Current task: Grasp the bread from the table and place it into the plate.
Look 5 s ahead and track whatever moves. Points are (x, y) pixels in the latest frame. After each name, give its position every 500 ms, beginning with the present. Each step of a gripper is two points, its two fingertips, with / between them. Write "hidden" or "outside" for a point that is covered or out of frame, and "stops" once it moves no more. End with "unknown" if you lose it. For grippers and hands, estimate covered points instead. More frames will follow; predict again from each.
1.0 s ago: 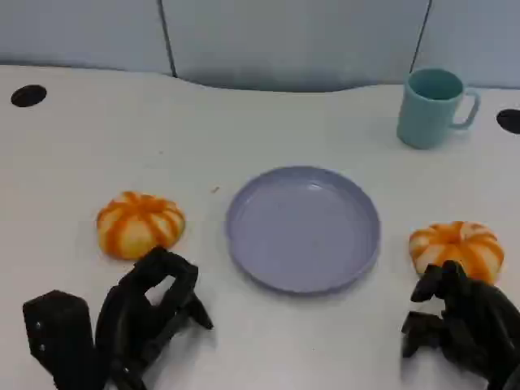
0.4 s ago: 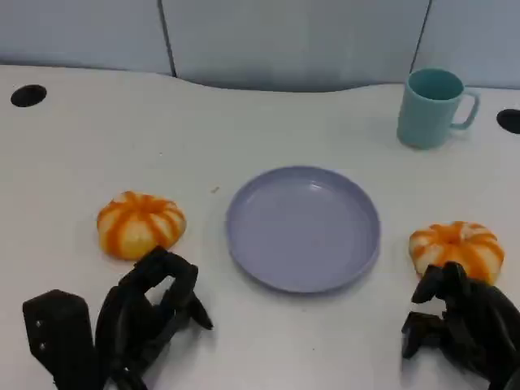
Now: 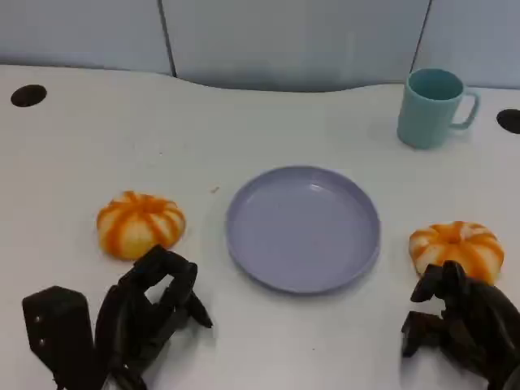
orange-striped round bread: (141, 225) (141, 225) (141, 225) (141, 225) (141, 225) (141, 225) (135, 226) (136, 230) (141, 232) (158, 200) (202, 179)
left gripper: (210, 325)/(171, 306) (197, 309)/(173, 297) (186, 269)/(197, 202) (155, 267)/(175, 174) (132, 266)/(167, 178) (133, 270)/(171, 202) (132, 275)/(156, 211) (130, 272)/(160, 212) (130, 266)/(159, 207) (153, 229)/(172, 184) (193, 209)/(216, 168)
right gripper: (405, 355)/(413, 300) (405, 353)/(413, 298) (401, 351)/(409, 297) (401, 354)/(408, 299) (402, 357)/(409, 302) (404, 363)/(410, 307) (408, 370)/(412, 312) (412, 375)/(416, 315) (413, 375)/(418, 317) (410, 371)/(415, 314) (408, 369)/(414, 311)

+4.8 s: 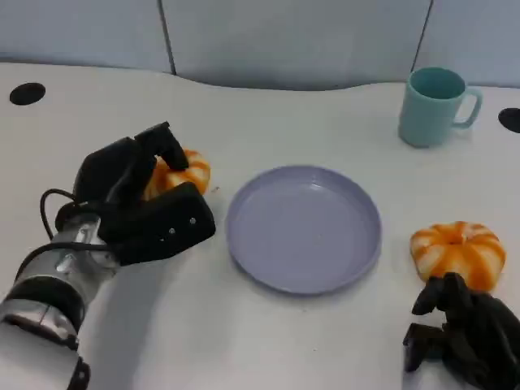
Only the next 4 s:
orange-striped round bread: (168, 180) (252, 177) (291, 186) (290, 213) (285, 230) (283, 235) stops
left gripper: (166, 209)/(182, 168) (234, 210)/(266, 169) (267, 218)/(306, 181) (267, 232)/(320, 185) (268, 233)/(328, 167) (271, 222)/(312, 146) (264, 218)/(265, 149) (241, 259)/(218, 211) (214, 307)/(192, 255)

